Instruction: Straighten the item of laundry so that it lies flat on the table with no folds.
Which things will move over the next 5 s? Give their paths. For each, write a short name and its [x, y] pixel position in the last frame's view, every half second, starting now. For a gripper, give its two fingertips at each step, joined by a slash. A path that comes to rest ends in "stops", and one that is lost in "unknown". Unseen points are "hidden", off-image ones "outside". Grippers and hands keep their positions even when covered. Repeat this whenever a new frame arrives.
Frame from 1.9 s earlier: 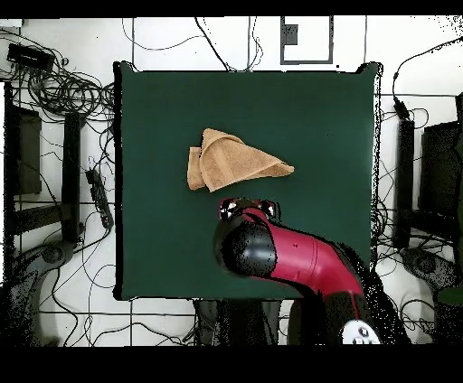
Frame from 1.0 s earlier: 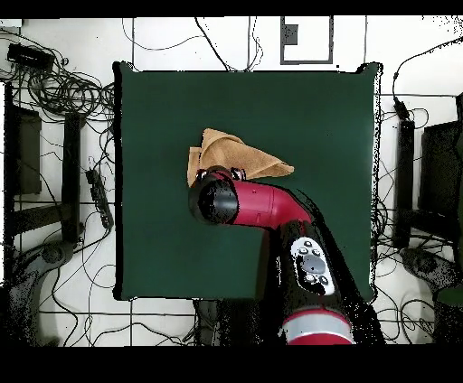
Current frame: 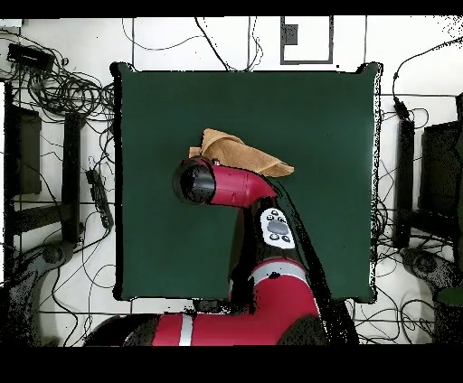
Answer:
tan towel: [231, 162] [230, 161] [231, 160] [232, 162] [235, 168] [242, 159] [253, 157] [253, 164] [221, 175] [188, 183] [190, 180]
gripper: [192, 162]/[206, 162] [194, 159]/[204, 159] [200, 157]/[200, 157] [201, 158]/[201, 158] [223, 168]/[223, 168] [251, 170]/[251, 170] [260, 172]/[260, 172] [265, 177]/[265, 177] [222, 188]/[222, 188] [175, 193]/[175, 193] [171, 195]/[171, 195]

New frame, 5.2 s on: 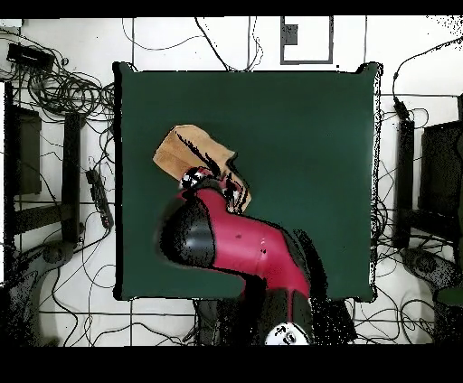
tan towel: [203, 168] [215, 164] [218, 166] [220, 166] [224, 164] [229, 159] [231, 155] [231, 153] [231, 153] [235, 152] [239, 150]
gripper: [226, 167]/[226, 167] [249, 169]/[249, 169] [258, 171]/[258, 171] [261, 170]/[261, 170] [265, 164]/[265, 164] [268, 144]/[268, 144] [264, 132]/[264, 132] [251, 125]/[256, 127] [244, 123]/[257, 128] [251, 114]/[266, 118] [266, 99]/[283, 103]

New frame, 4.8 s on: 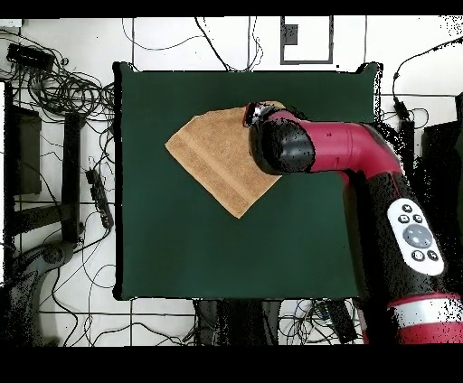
gripper: [257, 105]/[272, 109] [274, 95]/[292, 100] [266, 96]/[285, 101] [233, 111]/[251, 114] [226, 123]/[243, 125] [228, 132]/[244, 134] [225, 141]/[240, 144] [225, 148]/[239, 150] [227, 168]/[240, 170] [232, 177]/[245, 180] [232, 179]/[245, 182]

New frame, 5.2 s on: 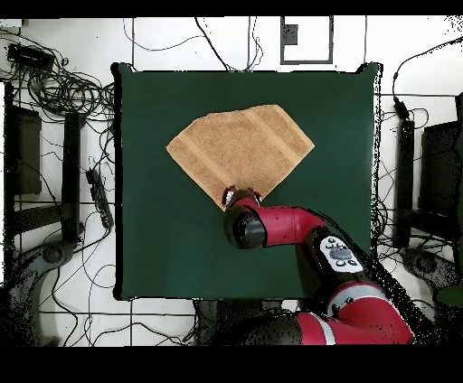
gripper: [229, 190]/[242, 192] [221, 234]/[234, 236] [221, 255]/[235, 257] [220, 238]/[234, 241] [225, 210]/[238, 214] [229, 188]/[242, 192] [224, 180]/[237, 183] [224, 179]/[237, 183] [225, 180]/[238, 183] [225, 181]/[238, 184] [225, 187]/[238, 189]

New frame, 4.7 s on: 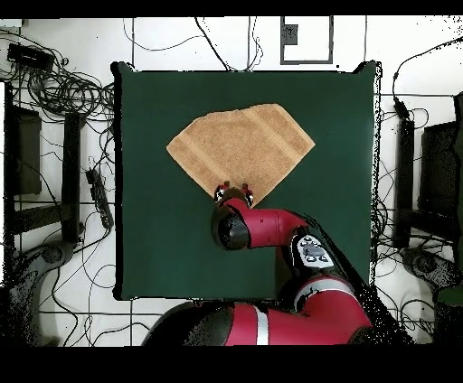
tan towel: [241, 154] [241, 160] [242, 170] [242, 182] [242, 191] [242, 193] [242, 198] [241, 201] stops
gripper: [225, 182]/[238, 185] [226, 189]/[239, 192] [226, 206]/[239, 208] [224, 225]/[237, 228] [223, 240]/[236, 242] [223, 242]/[236, 245] [223, 245]/[236, 248] [222, 258]/[235, 261] [218, 284]/[231, 287] [216, 297]/[229, 300] [222, 284]/[236, 288]

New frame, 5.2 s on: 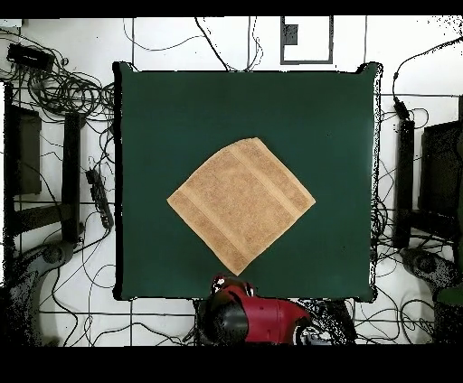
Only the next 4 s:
gripper: [225, 277]/[238, 281] [227, 242]/[240, 246] [229, 212]/[242, 215] [228, 205]/[241, 207] [228, 205]/[241, 207] [228, 205]/[241, 208] [228, 208]/[241, 211] [225, 228]/[238, 231] [217, 259]/[230, 262]

